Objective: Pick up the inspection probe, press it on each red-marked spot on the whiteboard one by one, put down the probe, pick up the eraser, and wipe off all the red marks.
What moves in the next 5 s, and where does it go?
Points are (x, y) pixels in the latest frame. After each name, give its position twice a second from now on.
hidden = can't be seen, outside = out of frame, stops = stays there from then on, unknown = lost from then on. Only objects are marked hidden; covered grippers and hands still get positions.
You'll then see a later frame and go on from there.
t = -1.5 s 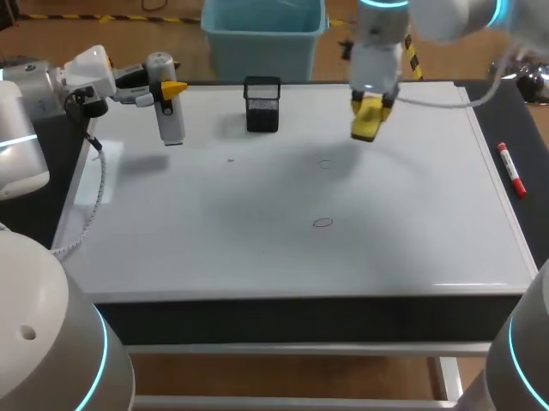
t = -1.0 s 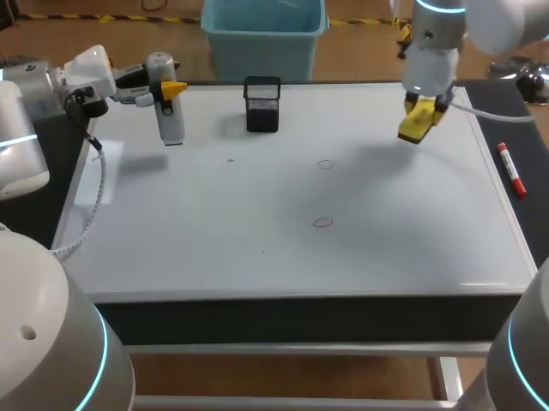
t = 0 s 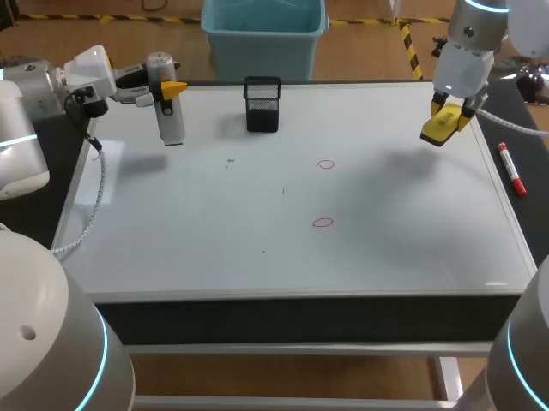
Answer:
grey inspection probe: (166, 99) (216, 100) (265, 101) (307, 109) (324, 120) (328, 124) (330, 127) (332, 128) (332, 128) (332, 126) (323, 115)
robot's left gripper: (175, 74) (201, 74) (272, 77) (327, 84) (341, 99) (345, 100) (347, 102) (348, 106) (347, 105) (347, 105) (342, 93)

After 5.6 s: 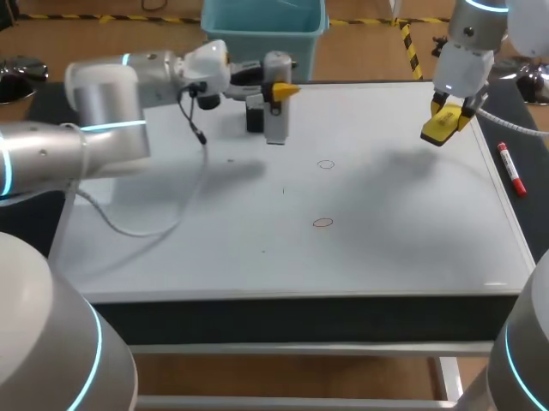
grey inspection probe: (277, 98) (243, 96) (221, 98) stops
yellow whiteboard eraser: (443, 124) (443, 124) (443, 124) (406, 134) (338, 146) (322, 150) (324, 154) (326, 159) (339, 160) (352, 150) (351, 128)
robot's left gripper: (291, 75) (255, 72) (232, 73) stops
robot's right gripper: (449, 121) (449, 121) (449, 121) (411, 129) (338, 140) (319, 144) (323, 148) (325, 154) (339, 156) (360, 152) (351, 123)

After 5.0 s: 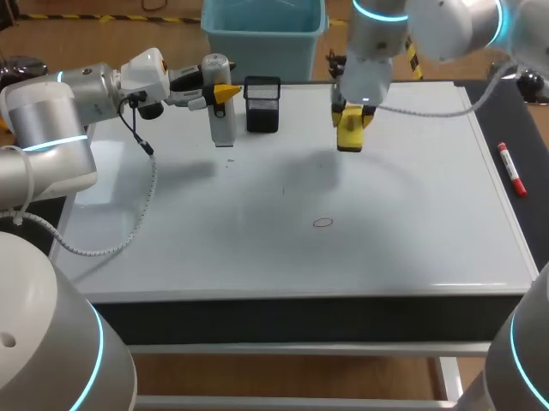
grey inspection probe: (220, 100) (220, 100) (220, 100) (220, 100) (220, 100) (220, 100) (220, 100) (220, 100) (239, 111) (279, 140) (315, 167)
yellow whiteboard eraser: (351, 128) (321, 143) (317, 157) (334, 155) (368, 143) (405, 130) (437, 128) (446, 128) stops
robot's left gripper: (230, 75) (230, 75) (230, 75) (230, 75) (230, 75) (230, 75) (230, 75) (230, 75) (249, 82) (294, 124) (337, 144)
robot's right gripper: (351, 123) (321, 137) (317, 150) (334, 149) (368, 140) (413, 125) (447, 123) (451, 124) stops

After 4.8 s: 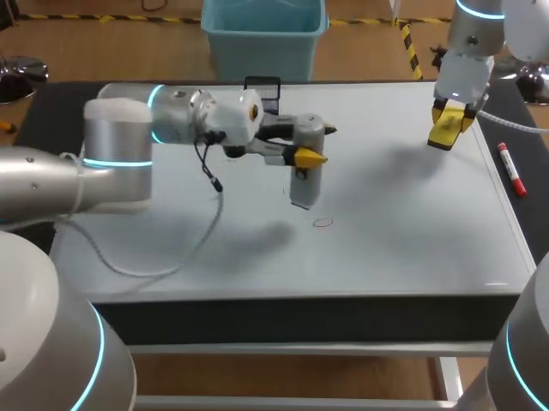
grey inspection probe: (307, 161) (327, 177) (331, 186) (331, 185) (330, 185) (326, 181) (321, 168) (316, 156) (265, 131) (231, 122) (218, 118)
robot's left gripper: (325, 141) (347, 157) (351, 167) (349, 167) (348, 169) (346, 170) (346, 168) (330, 136) (279, 109) (240, 98) (228, 95)

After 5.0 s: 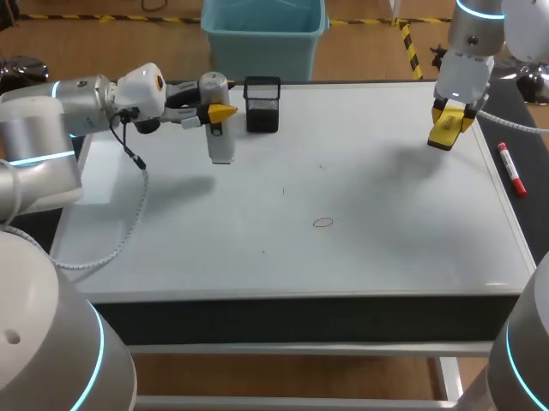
yellow whiteboard eraser: (447, 128) (394, 164) (347, 197) (321, 212) (320, 214) (337, 214) (351, 208) (336, 212) (317, 233) (325, 231) (348, 225)
robot's right gripper: (451, 124) (404, 151) (344, 197) (322, 205) (314, 209) (337, 208) (358, 200) (329, 204) (313, 226) (323, 226) (348, 219)

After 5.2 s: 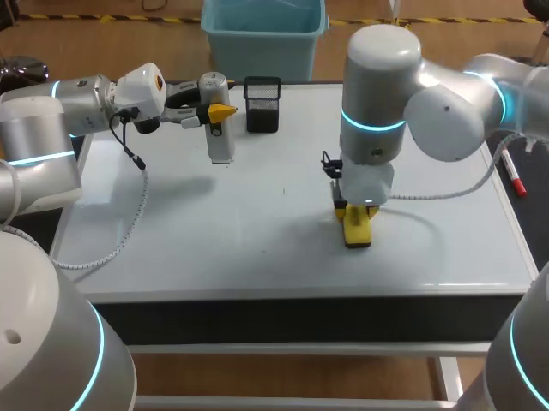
yellow whiteboard eraser: (357, 223) (365, 169) (356, 153) (347, 136) (339, 125) (333, 119) (328, 114) stops
robot's right gripper: (355, 216) (366, 164) (369, 159) (355, 140) (337, 111) (330, 103) (328, 109) (329, 109) (325, 111) (327, 103) (349, 78)

